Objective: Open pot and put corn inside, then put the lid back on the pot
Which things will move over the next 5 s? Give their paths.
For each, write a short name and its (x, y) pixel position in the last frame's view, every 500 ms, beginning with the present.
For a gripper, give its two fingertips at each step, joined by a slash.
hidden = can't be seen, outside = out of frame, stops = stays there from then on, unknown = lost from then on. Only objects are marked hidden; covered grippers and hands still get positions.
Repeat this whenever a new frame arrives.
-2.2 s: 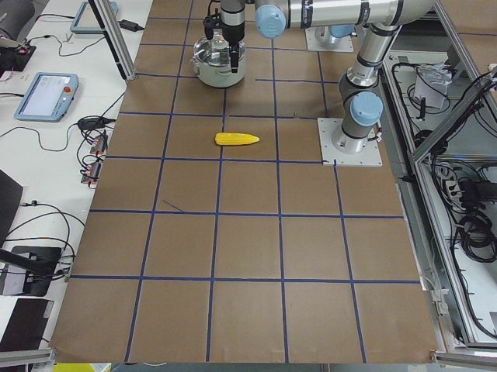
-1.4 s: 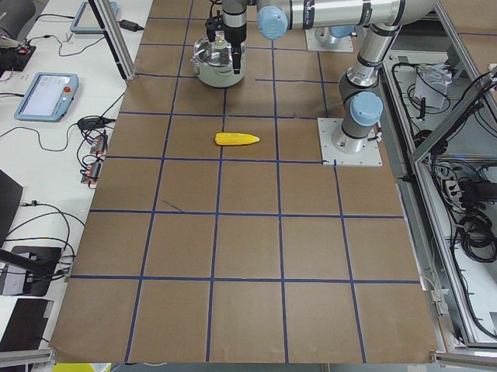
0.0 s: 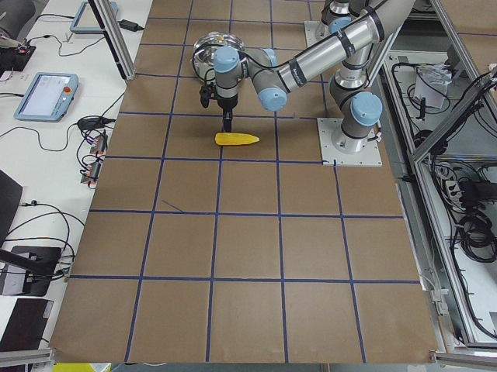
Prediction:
yellow corn cob: (236, 139) (236, 139) (236, 139) (236, 139) (236, 139) (235, 139) (234, 125) (234, 107) (236, 93) (239, 79) (240, 66)
glass pot lid: (219, 48) (219, 48) (219, 48) (219, 48) (219, 48) (219, 48) (219, 48) (219, 46) (217, 40) (216, 34) (213, 23)
robot's left gripper: (230, 134)/(229, 118) (232, 141)/(231, 125) (229, 144)/(229, 128) (229, 145)/(229, 129) (227, 145)/(227, 130) (226, 141)/(226, 135) (223, 131)/(223, 128) (224, 102)/(224, 100) (228, 75)/(228, 72) (229, 72)/(229, 70) (229, 70)/(229, 67)
robot's right gripper: outside outside outside outside (227, 14)/(225, 3) (226, 28)/(225, 18) (225, 44)/(224, 32) (218, 48)/(216, 35) (222, 49)/(221, 40) (221, 45)/(220, 38) (214, 22)/(214, 15)

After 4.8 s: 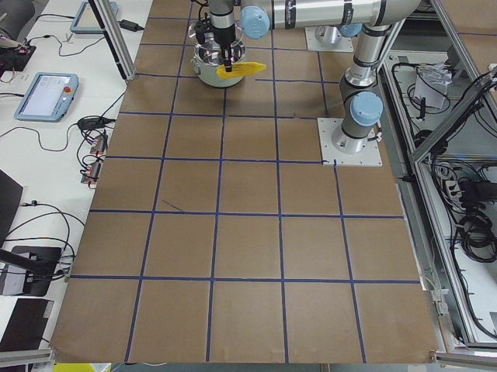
yellow corn cob: (240, 70) (239, 59) (233, 52) (227, 47) (223, 45) (220, 49) (217, 53) (218, 57) stops
glass pot lid: (215, 30) (207, 8) (206, 5) (205, 4) (205, 4) (205, 4) (205, 4) (205, 4) (205, 5) (204, 9) (207, 31)
robot's left gripper: (229, 72)/(229, 69) (228, 62)/(228, 60) (225, 49)/(225, 47) (219, 46)/(219, 44) (212, 46)/(211, 44) (208, 48)/(208, 46) (206, 52)/(204, 44) (205, 55)/(204, 42) (199, 59)/(200, 45) (202, 62)/(201, 46) (217, 71)/(215, 55)
robot's right gripper: (218, 31)/(217, 24) (207, 3)/outside outside (202, 0)/outside (202, 1)/outside (202, 0)/outside (202, 0)/outside (202, 1)/outside outside (203, 10)/(202, 4) (209, 31)/(208, 24)

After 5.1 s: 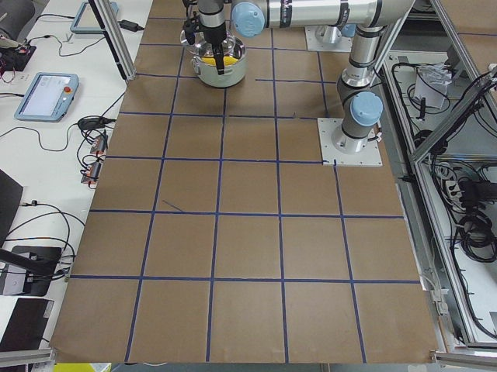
glass pot lid: (207, 37) (212, 40) (216, 43) (218, 45) stops
robot's left gripper: (221, 74)/(218, 57) (224, 81)/(221, 64) (230, 82)/(227, 66) (237, 83)/(233, 66) (237, 77)/(234, 61) (233, 73)/(231, 57) stops
robot's right gripper: (211, 37)/(210, 30) (217, 50)/(216, 44) (220, 48)/(219, 42) (221, 45)/(219, 39) (222, 47)/(221, 41) (221, 47)/(220, 41) (220, 47)/(219, 41) (220, 47)/(219, 41) (220, 47)/(218, 37) (215, 25)/(213, 14) outside

